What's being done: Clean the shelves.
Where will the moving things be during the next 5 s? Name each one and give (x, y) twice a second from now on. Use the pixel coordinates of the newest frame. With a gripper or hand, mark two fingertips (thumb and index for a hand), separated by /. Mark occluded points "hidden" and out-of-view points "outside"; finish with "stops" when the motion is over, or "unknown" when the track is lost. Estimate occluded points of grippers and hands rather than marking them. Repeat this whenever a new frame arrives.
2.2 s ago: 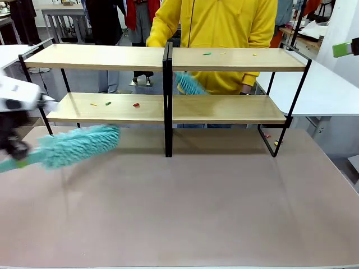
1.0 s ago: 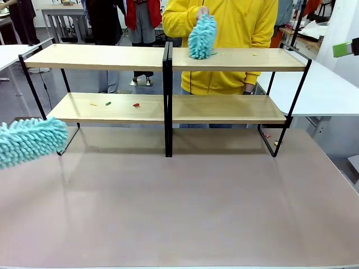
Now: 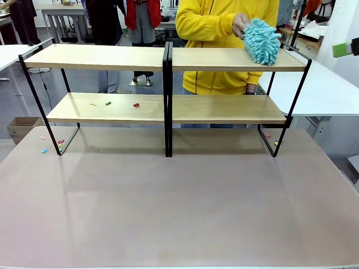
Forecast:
turquoise microfiber duster: hidden hidden hidden (45, 126) (45, 131) (61, 125) (82, 116) (102, 107) (109, 104) (108, 112) (86, 108)
turquoise microfiber duster: (259, 39) (270, 41) (281, 41) (283, 20) (227, 85) hidden hidden hidden hidden (177, 117) (174, 117)
small yellow scrap: hidden hidden (311, 100) (289, 135) (284, 142) stops
hand on the left: (249, 24)/(245, 35) (255, 27)/(251, 38) (258, 24)/(255, 34) (253, 23)/(250, 31) (205, 68)/(202, 76) outside outside outside outside outside outside
hand on the right: (245, 106)/(247, 113) (246, 107)/(249, 114) (248, 108)/(251, 114) (248, 108)/(251, 114) (246, 107)/(249, 113) (242, 107)/(244, 114) (236, 108)/(239, 115) (231, 109)/(234, 115) (229, 107)/(232, 114) (235, 105)/(238, 111) (236, 103)/(239, 110)
robot's left gripper: outside outside outside outside outside (12, 161)/(11, 158) (47, 130)/(45, 128) (76, 121)/(73, 120) (87, 119)/(83, 118) (87, 125)/(83, 124) (70, 125)/(65, 125)

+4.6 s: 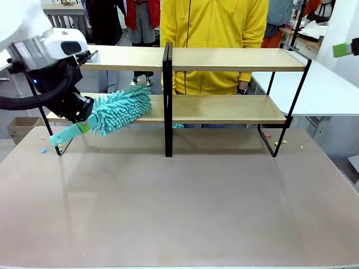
turquoise microfiber duster: (108, 114) (80, 106) (57, 114) (50, 117) (48, 118) (54, 121) (63, 124) (43, 102) (14, 68) hidden hidden
turquoise microfiber duster: (177, 117) (173, 117) (165, 117) (163, 117) (164, 117) (165, 117) (166, 117) (167, 117) (168, 117) (170, 117) (172, 117)
hand on the right: (237, 104)/(240, 111) (236, 103)/(238, 110) (229, 104)/(231, 111) (228, 104)/(230, 111) (228, 104)/(231, 111) (228, 104)/(231, 111) (229, 105)/(232, 111) (229, 105)/(232, 112) stops
robot's left gripper: (86, 129)/(82, 129) (62, 125)/(58, 124) (39, 139)/(34, 139) (38, 134)/(33, 135) (49, 132)/(43, 133) (54, 123)/(49, 124) (59, 134)/(55, 134) outside outside outside outside

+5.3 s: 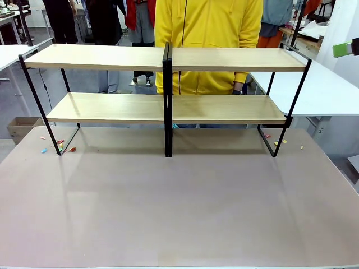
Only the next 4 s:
turquoise microfiber duster: hidden hidden (17, 84) (34, 146) (53, 196) (81, 196) (87, 202) (90, 204) (90, 203)
robot's left gripper: outside outside outside outside outside (22, 206)/(22, 205) (26, 206)/(29, 199) (29, 143)/(18, 141) (14, 110)/(13, 130)
robot's right gripper: outside/(337, 52) outside/(337, 52) (352, 90)/(343, 81) outside/(355, 101) (302, 162)/(289, 134) (286, 171)/(271, 145) (289, 171)/(275, 144) (290, 168)/(276, 141) (289, 126)/(291, 88)

